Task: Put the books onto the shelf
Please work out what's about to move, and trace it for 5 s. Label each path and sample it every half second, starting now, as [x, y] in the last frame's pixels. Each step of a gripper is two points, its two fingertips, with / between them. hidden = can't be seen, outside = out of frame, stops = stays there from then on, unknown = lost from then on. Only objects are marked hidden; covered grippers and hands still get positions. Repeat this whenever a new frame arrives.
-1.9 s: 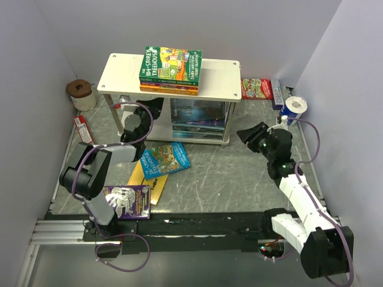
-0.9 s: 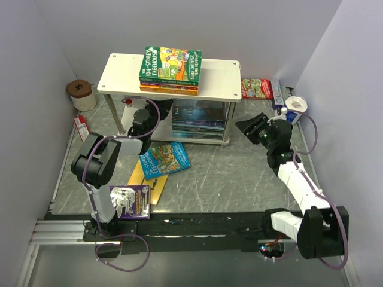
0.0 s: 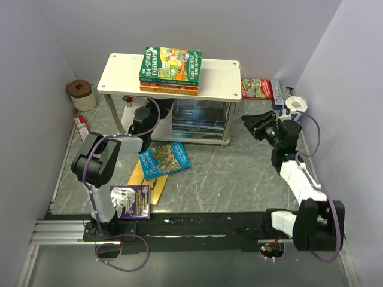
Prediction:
blue Treehouse book: [164, 160] [164, 160] [164, 160] [167, 160] [177, 163] [182, 166] [183, 164] [188, 160] [194, 155] [196, 130] [195, 91]
yellow book: [149, 178] [149, 178] [149, 178] [151, 179] [156, 182] [161, 184] [163, 184] [165, 185] stops
robot's left gripper: [173, 99]/[173, 99] [150, 117]/[152, 116] [130, 161]/[138, 152] [130, 170]/[138, 161] [143, 171]/[150, 163] [149, 171]/[156, 165] [150, 171]/[157, 165] [149, 169]/[156, 162] [139, 158]/[146, 151] [136, 117]/[143, 110] [143, 87]/[150, 80]
robot's right gripper: [243, 116]/[245, 122] [238, 145]/[243, 150] [212, 170]/[219, 172] [205, 175]/[213, 175] [200, 173]/[212, 176] [193, 167]/[205, 171] [193, 172]/[196, 176] [200, 183]/[202, 185] [211, 164]/[212, 163] [215, 126]/[217, 126] [216, 73]/[216, 74]

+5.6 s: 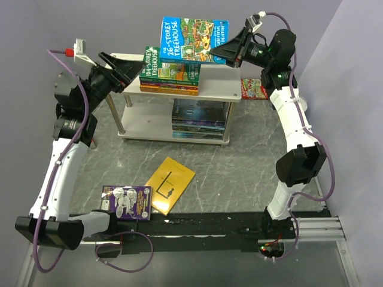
blue Treehouse book: [194, 41] [193, 48] [192, 54] [192, 56] [191, 57] [191, 57] [189, 57] [183, 57] [182, 57] [180, 56] [178, 56]
robot's left gripper: [138, 70]/[145, 62] [140, 63]/[144, 54] [142, 65]/[145, 57] [143, 66]/[146, 57] [139, 66]/[144, 57] [124, 64]/[131, 52] [122, 66]/[130, 54] [124, 67]/[131, 56] [130, 57]/[133, 53] [143, 61]/[145, 59] [143, 63]/[145, 60]
robot's right gripper: [210, 51]/[210, 54] [210, 56]/[210, 59] [206, 62]/[207, 65] [205, 64]/[209, 71] [215, 63]/[223, 71] [222, 58]/[231, 63] [216, 61]/[221, 64] [207, 64]/[213, 65] [206, 64]/[211, 66] [203, 65]/[209, 66] [201, 65]/[207, 66]

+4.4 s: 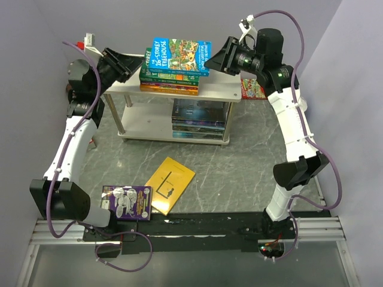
blue Treehouse book: [180, 56] [178, 56] [177, 56] [176, 56] [174, 57] [172, 58] stops
robot's left gripper: [142, 60]/[144, 58] [143, 62]/[145, 60] [142, 64]/[145, 61] [143, 64]/[145, 61] [140, 62]/[142, 59] [138, 66]/[141, 63] [138, 67]/[141, 64] [138, 68]/[141, 64] [121, 70]/[127, 62] [120, 129]/[126, 121] [148, 174]/[158, 168]
robot's right gripper: [204, 64]/[210, 66] [202, 65]/[207, 66] [201, 65]/[206, 67] [198, 66]/[204, 67] [196, 67]/[202, 68] [194, 70]/[200, 71] [196, 73]/[200, 74] [195, 73]/[200, 74] [201, 70]/[210, 72] [211, 143]/[220, 141] [199, 184]/[209, 185]

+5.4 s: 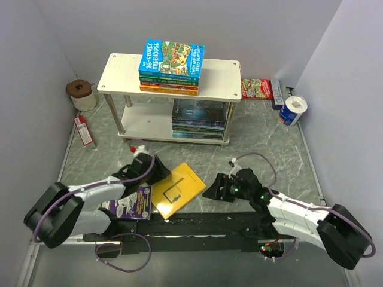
yellow book: [175, 190] [189, 206] [193, 215] [196, 222] [196, 222] [195, 221] [191, 219] [194, 216] [193, 207] [192, 197] [171, 168]
robot's left gripper: [162, 177]/[170, 173] [190, 192]/[196, 191] [191, 200]/[199, 199] [169, 198]/[183, 196] [168, 196]/[181, 195] [172, 200]/[184, 199] [174, 208]/[185, 208] [179, 218]/[188, 219] [186, 215]/[188, 215] [182, 203]/[182, 204] [166, 181]/[167, 181]
robot's right gripper: [203, 194]/[212, 196] [207, 198]/[217, 201] [211, 205]/[221, 208] [224, 194]/[225, 194] [225, 227]/[225, 227] [217, 233]/[217, 233] [214, 221]/[214, 221] [213, 216]/[213, 216] [215, 216]/[215, 216] [209, 195]/[212, 194] [207, 180]/[219, 178]

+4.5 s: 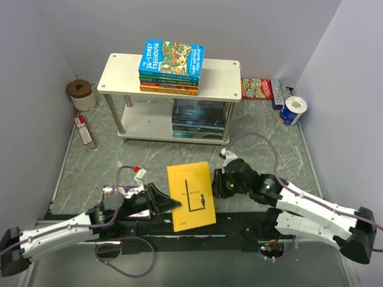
yellow book: [191, 196] [170, 166] [159, 144] [164, 141] [167, 144] [171, 147] [177, 151] [179, 150] [175, 141] [172, 133] [173, 125]
robot's left gripper: [180, 201]/[181, 202] [165, 179]/[166, 179] [157, 157]/[158, 156] [160, 154]/[160, 153] [163, 156]/[163, 156] [157, 160]/[156, 159] [158, 161]/[158, 161] [158, 161]/[157, 161] [158, 161]/[158, 161] [156, 152]/[156, 151] [153, 134]/[153, 133]
robot's right gripper: [208, 192]/[212, 191] [207, 179]/[219, 177] [195, 173]/[204, 174] [189, 159]/[195, 161] [185, 154]/[186, 154] [191, 155]/[191, 156] [199, 158]/[199, 158] [204, 157]/[204, 157] [205, 151]/[207, 153] [217, 138]/[231, 139] [225, 137]/[241, 139]

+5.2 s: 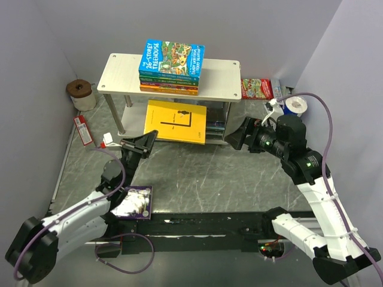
yellow book: [175, 122] [180, 109] [189, 103] [193, 105] [196, 107] stops
robot's left gripper: [155, 131]/[155, 130] [159, 112]/[159, 110] [171, 109]/[171, 108] [175, 109]/[175, 107] [177, 113]/[178, 108] [179, 120]/[183, 115] [171, 123]/[177, 117] [156, 124]/[158, 122] [158, 124]/[161, 121] [158, 119]/[161, 116] [166, 126]/[166, 125]
robot's right gripper: [226, 137]/[242, 139] [232, 137]/[249, 139] [235, 136]/[252, 140] [233, 136]/[251, 139] [232, 134]/[250, 138] [229, 136]/[245, 139] [227, 134]/[231, 135] [221, 133]/[221, 133] [220, 124]/[220, 124] stops

